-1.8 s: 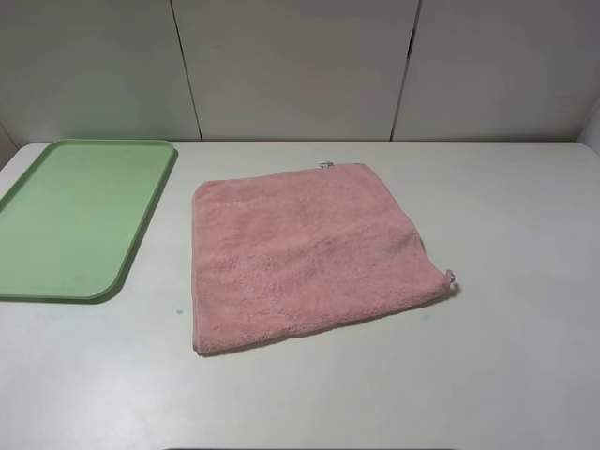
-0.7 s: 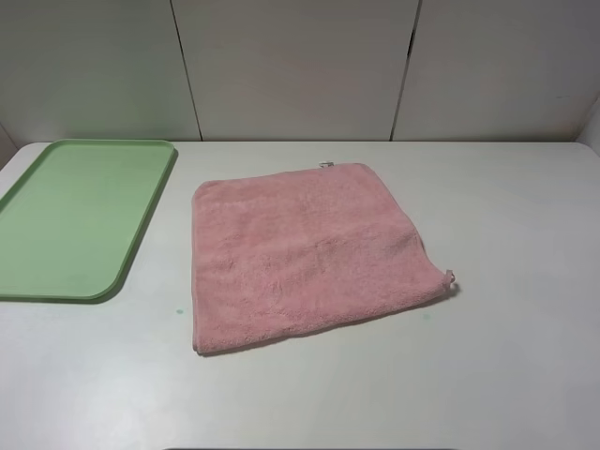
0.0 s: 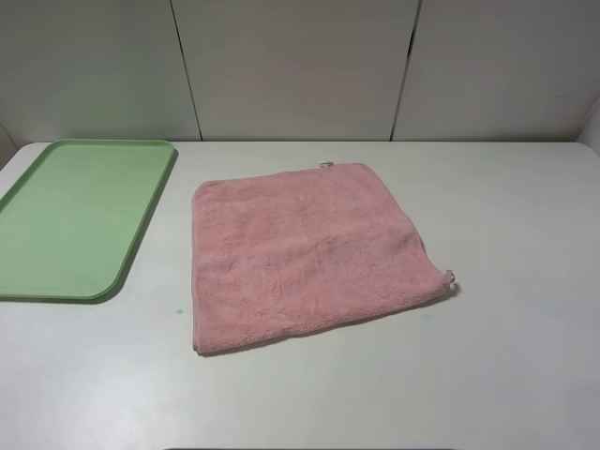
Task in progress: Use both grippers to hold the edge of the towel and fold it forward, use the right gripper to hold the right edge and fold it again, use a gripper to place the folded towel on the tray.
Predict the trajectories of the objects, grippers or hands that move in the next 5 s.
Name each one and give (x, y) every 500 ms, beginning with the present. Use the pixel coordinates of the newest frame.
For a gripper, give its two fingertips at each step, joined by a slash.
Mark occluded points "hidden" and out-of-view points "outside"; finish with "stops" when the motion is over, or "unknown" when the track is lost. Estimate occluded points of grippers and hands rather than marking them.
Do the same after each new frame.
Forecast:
left gripper: outside outside outside outside (54, 367)/(35, 257) (96, 354)/(68, 210) (155, 347)/(138, 212) (206, 349)/(196, 232) (215, 361)/(219, 252) (226, 371)/(237, 261) (230, 372)/(241, 262)
right gripper: outside outside outside outside (541, 273)/(573, 177) (512, 257)/(529, 163) (488, 261)/(502, 179) (484, 256)/(499, 175) stops

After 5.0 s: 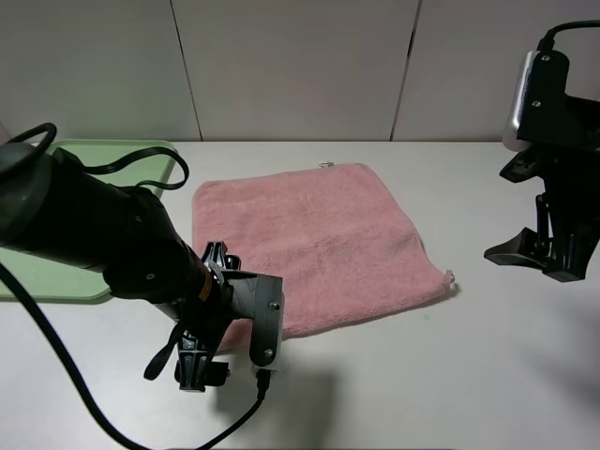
left gripper: (230, 372)/(241, 262) (230, 372)/(241, 262) (230, 372)/(241, 262) (230, 372)/(241, 262) (230, 372)/(241, 262) (230, 372)/(241, 262) (231, 372)/(241, 267) (240, 345)/(244, 304) (243, 334)/(245, 320) stops
right gripper: (484, 254)/(499, 173) (467, 274)/(474, 201) (455, 293)/(454, 224) (445, 308)/(438, 243) (434, 311)/(427, 247) (429, 312)/(425, 249) (426, 311)/(423, 251) (423, 296)/(423, 264) (421, 283)/(426, 268) stops

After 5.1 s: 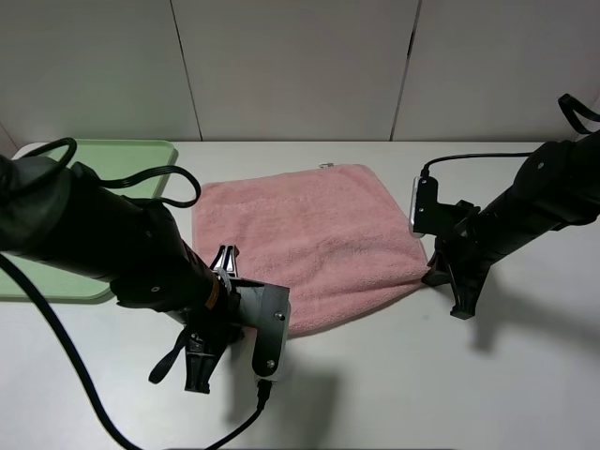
pink towel: (305, 251) (307, 249) (309, 245) (312, 231) (317, 235) (317, 240) (312, 230) (306, 236) (303, 241) (304, 240) (310, 240)
left gripper: (243, 334)/(245, 322) (239, 328)/(240, 317) (232, 317)/(233, 307) (219, 272)/(219, 262) (206, 253)/(205, 244) (196, 240)/(194, 232) (190, 202)/(188, 195) (178, 212)/(178, 205) (182, 216)/(182, 209) (187, 220)/(186, 213) (195, 221)/(175, 205)
right gripper: (421, 280)/(427, 268) (423, 276)/(429, 264) (425, 271)/(430, 259) (439, 244)/(446, 231) (456, 231)/(464, 217) (464, 232)/(474, 217) (454, 207)/(465, 192) (436, 195)/(446, 181) (420, 207)/(428, 194) (411, 197)/(419, 186) (420, 197)/(414, 186)

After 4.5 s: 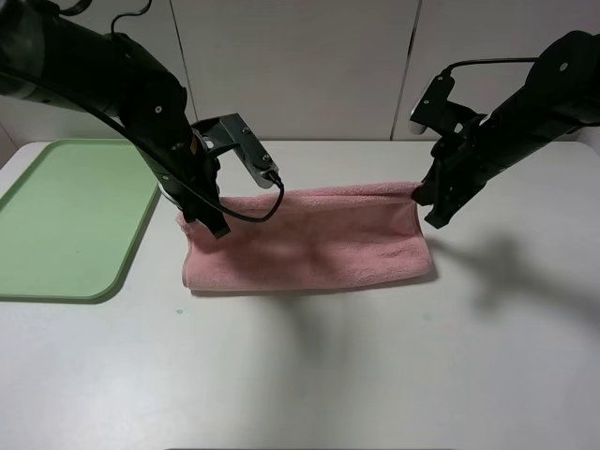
pink towel: (304, 240) (310, 240) (315, 241) stops
left gripper: (187, 220)/(187, 214) (195, 221)/(175, 205) (203, 221)/(164, 197) (195, 213)/(141, 182) (182, 202)/(114, 165) (169, 191)/(87, 147) outside outside outside outside outside
right gripper: (411, 197)/(419, 186) (420, 197)/(414, 186) (429, 198)/(410, 186) (432, 191)/(410, 180) (433, 183)/(412, 172) (435, 175)/(414, 164) (436, 167)/(415, 156) (436, 160)/(416, 148) (437, 157)/(416, 143) stops

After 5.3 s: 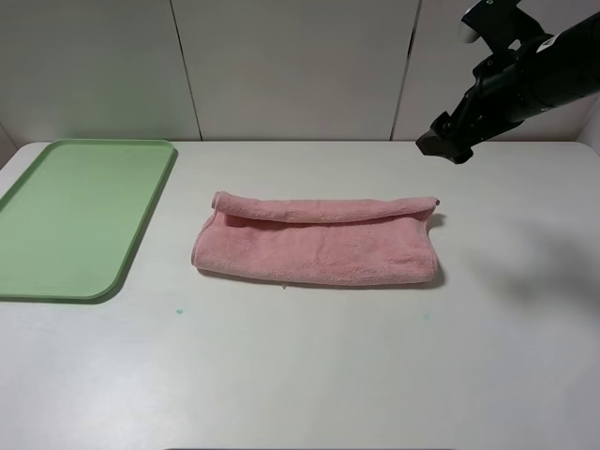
right gripper: (436, 156)/(415, 143) (435, 156)/(414, 143) (434, 165)/(416, 154) (392, 196)/(376, 187) (359, 220)/(344, 212) (347, 225)/(333, 217) (340, 227)/(327, 217) (333, 229)/(321, 218) (328, 233)/(316, 223) (322, 230)/(312, 220) (317, 193)/(307, 183)

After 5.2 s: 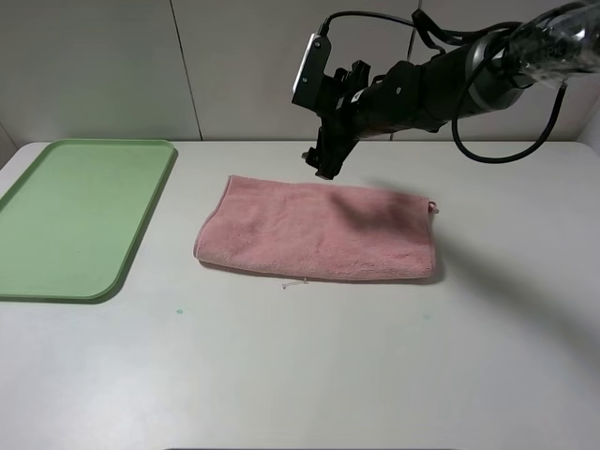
pink towel: (318, 231) (318, 231) (318, 231) (318, 231) (318, 231) (318, 231) (318, 231) (319, 233) (320, 234) (339, 237) (396, 242)
right gripper: (312, 166)/(302, 156) (315, 148)/(303, 136) (338, 156)/(355, 152) (373, 189)/(436, 196) (376, 236)/(437, 246) (375, 260)/(434, 271) (375, 251)/(432, 264) (395, 258)/(408, 261) (397, 260)/(405, 262) (426, 249)/(434, 250) (490, 242)/(497, 241)

